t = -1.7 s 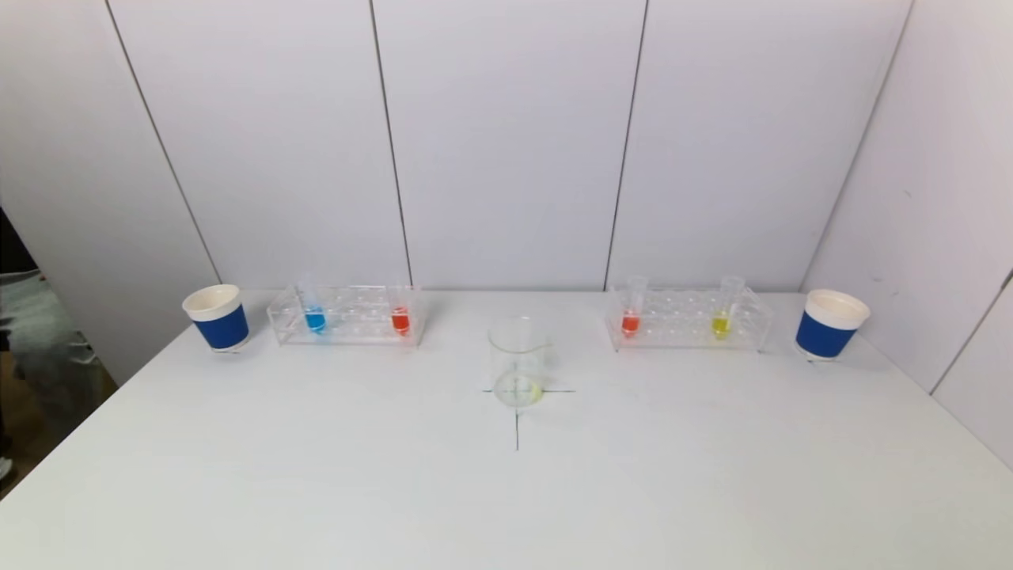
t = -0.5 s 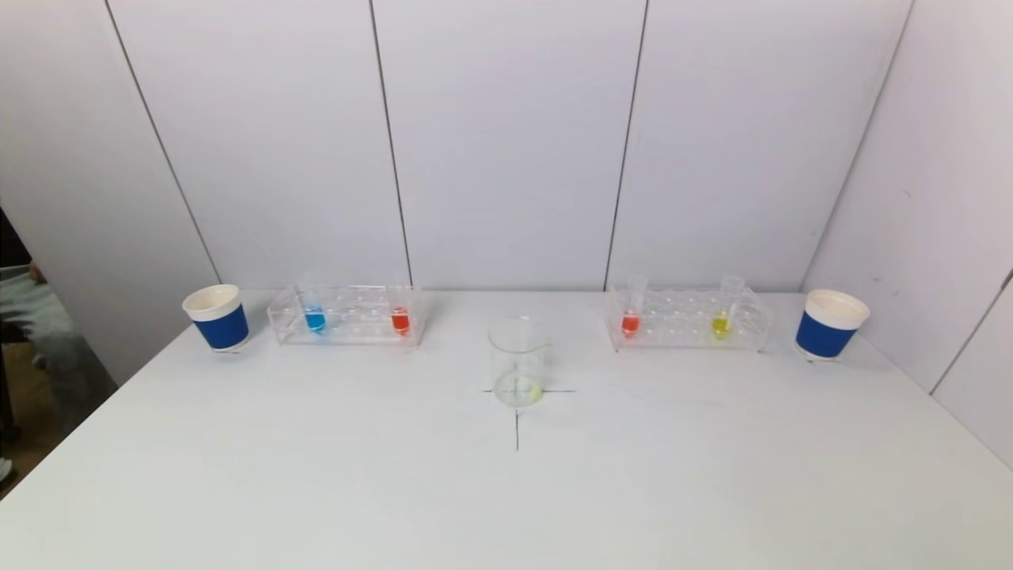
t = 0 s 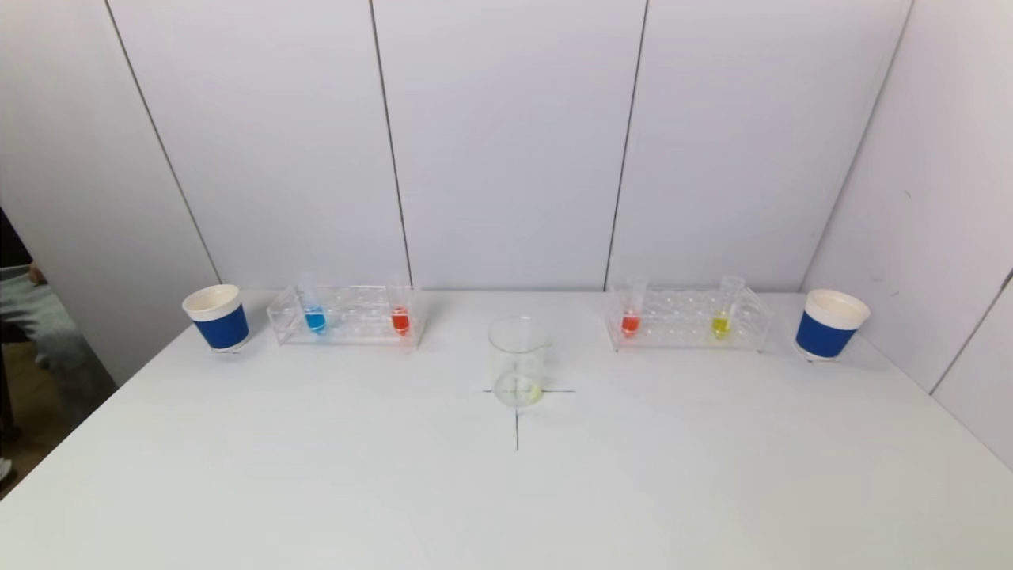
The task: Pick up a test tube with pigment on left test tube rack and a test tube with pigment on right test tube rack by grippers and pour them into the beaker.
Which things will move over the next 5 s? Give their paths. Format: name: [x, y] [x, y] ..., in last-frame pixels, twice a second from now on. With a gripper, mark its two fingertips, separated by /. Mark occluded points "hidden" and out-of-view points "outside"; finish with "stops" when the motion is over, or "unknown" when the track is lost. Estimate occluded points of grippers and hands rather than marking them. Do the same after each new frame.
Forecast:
robot's right gripper: outside outside outside outside [922, 301]/outside [834, 289]/[924, 296] [777, 297]/[854, 304] [749, 305]/[819, 311] [739, 303]/[806, 309] [734, 299]/[800, 306] [731, 289]/[796, 296]

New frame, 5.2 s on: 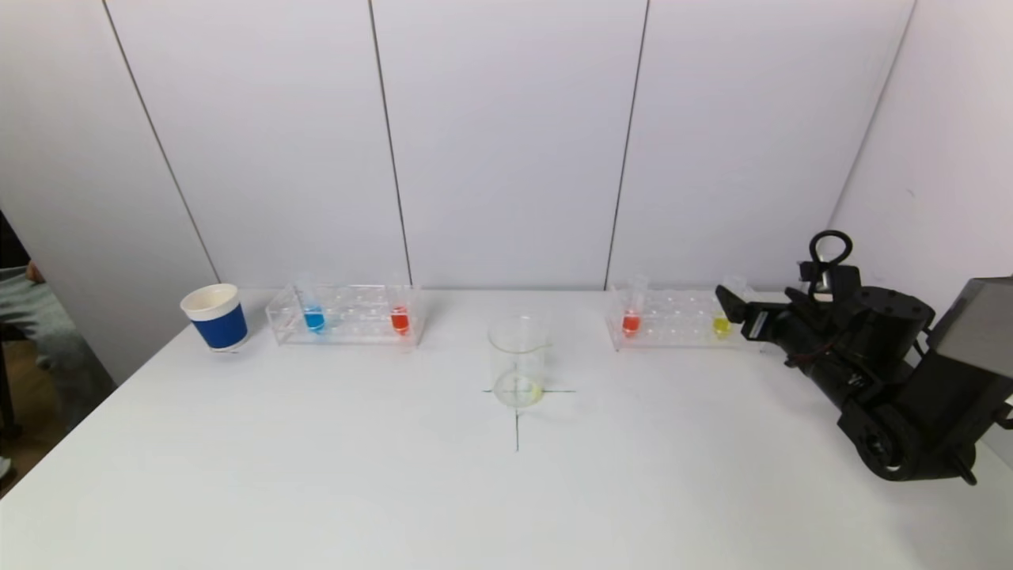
robot's right gripper: [729, 283]/[794, 289] [727, 276]/[791, 282] [721, 279]/[785, 285] [716, 280]/[779, 285] [711, 278]/[774, 282] [710, 277]/[772, 281] [710, 277]/[772, 281] [709, 278]/[771, 282] [715, 279]/[763, 282] [732, 280]/[746, 281] [732, 279]/[747, 280]

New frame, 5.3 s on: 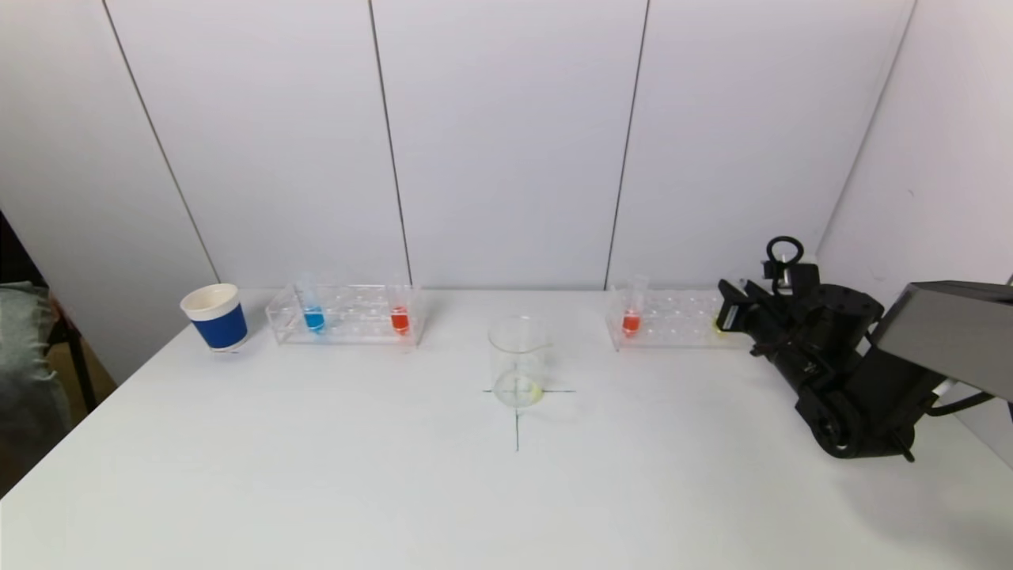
test tube with yellow pigment: [730, 307] [734, 295] [741, 274] [748, 252] [751, 225] [726, 190] [692, 178] [663, 191] [636, 216] [609, 242] [586, 251]
robot's right gripper: [732, 279]/[747, 280] [738, 268]/[753, 269] [746, 254]/[762, 255] [760, 229]/[776, 230] [758, 191]/[775, 191] [730, 148]/[748, 146] [690, 134]/[708, 128] [642, 167]/[659, 158] [615, 193]/[629, 180] [592, 225]/[603, 210] [563, 238]/[572, 222]

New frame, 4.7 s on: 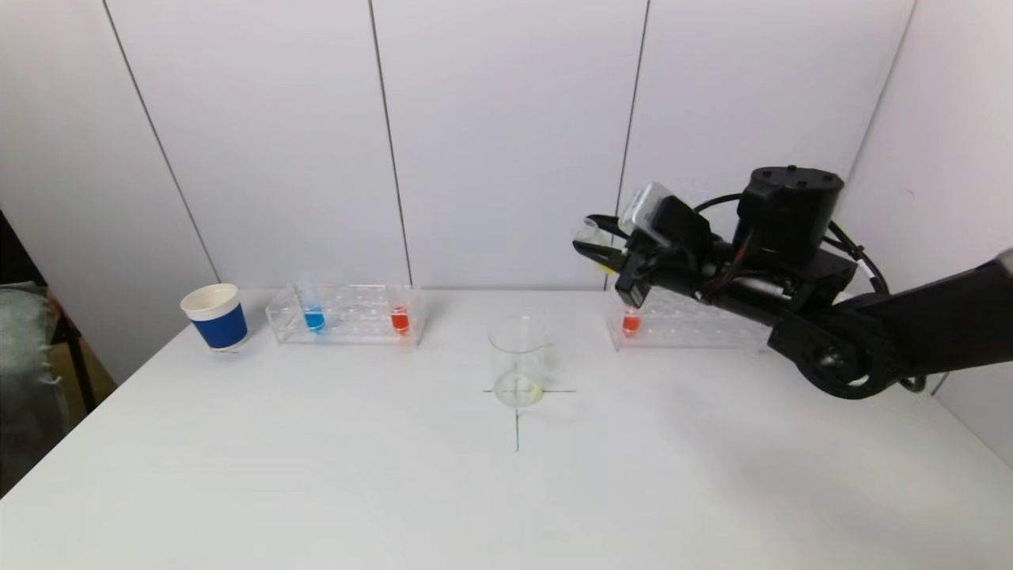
test tube with yellow pigment: [600, 250] [581, 252] [576, 263] [566, 268] [558, 274] stops
robot's right gripper: [582, 231]/[592, 215] [560, 244]/[568, 227] [554, 257]/[560, 240] [546, 264]/[550, 247] [538, 274]/[541, 257] [538, 279]/[540, 262] [537, 284]/[539, 267] stops

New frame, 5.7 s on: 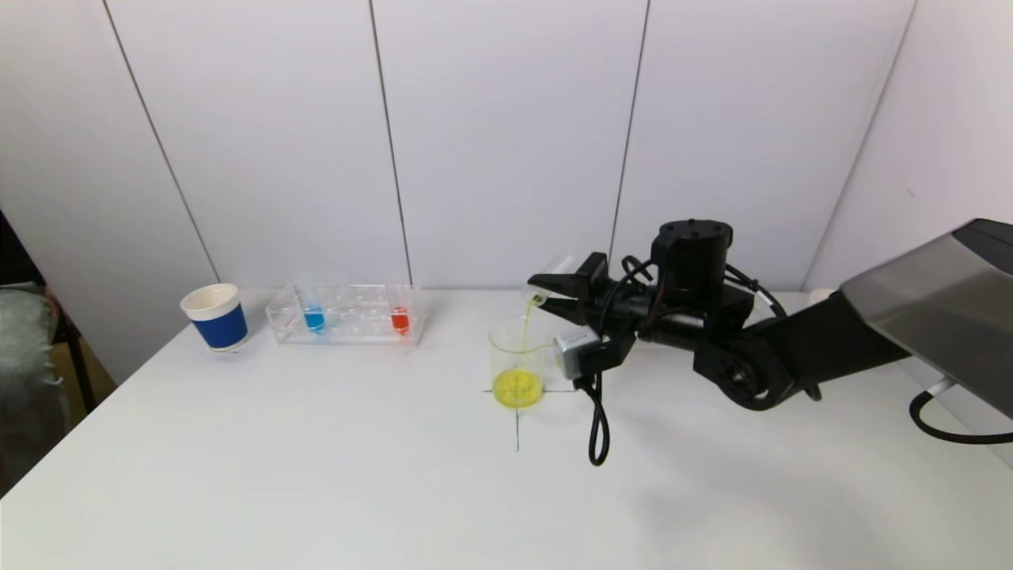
test tube with yellow pigment: [551, 279] [549, 277] [548, 277] [548, 272] [548, 272] [553, 273] [560, 270] [582, 243] [603, 215] [671, 184] [755, 156]
robot's right gripper: [537, 290]/[535, 275] [536, 289]/[533, 276] [533, 289]/[529, 275] [534, 285]/[529, 273] [534, 285]/[529, 272] [534, 273]/[534, 257] [539, 258]/[546, 242] [556, 219]/[569, 206] [594, 177]/[611, 170] [651, 151]/[669, 146] [761, 113]/[782, 111]

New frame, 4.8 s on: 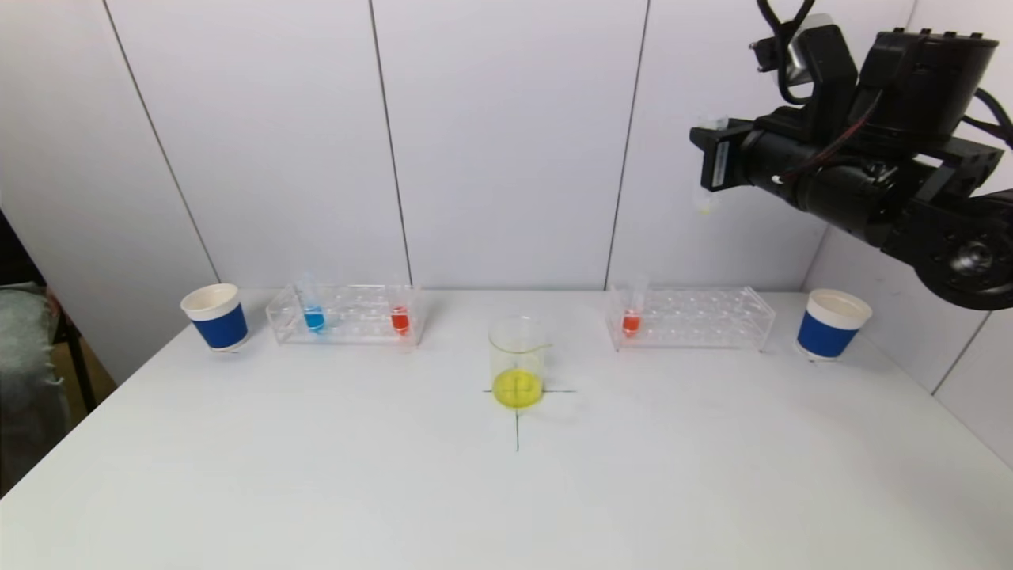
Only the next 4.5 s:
test tube with yellow pigment: [712, 165] [822, 147] [872, 151] [872, 178] [872, 207] [873, 232] [860, 253] [849, 269] [843, 283] [840, 290]
robot's right gripper: [716, 121]/[736, 117] [830, 94]/[852, 92] [883, 103]/[906, 103] [875, 145]/[896, 146] [875, 168]/[895, 169] [874, 198]/[893, 200] [862, 211]/[880, 213] [852, 234]/[869, 237] [847, 247]/[863, 250] [845, 259]/[862, 262]

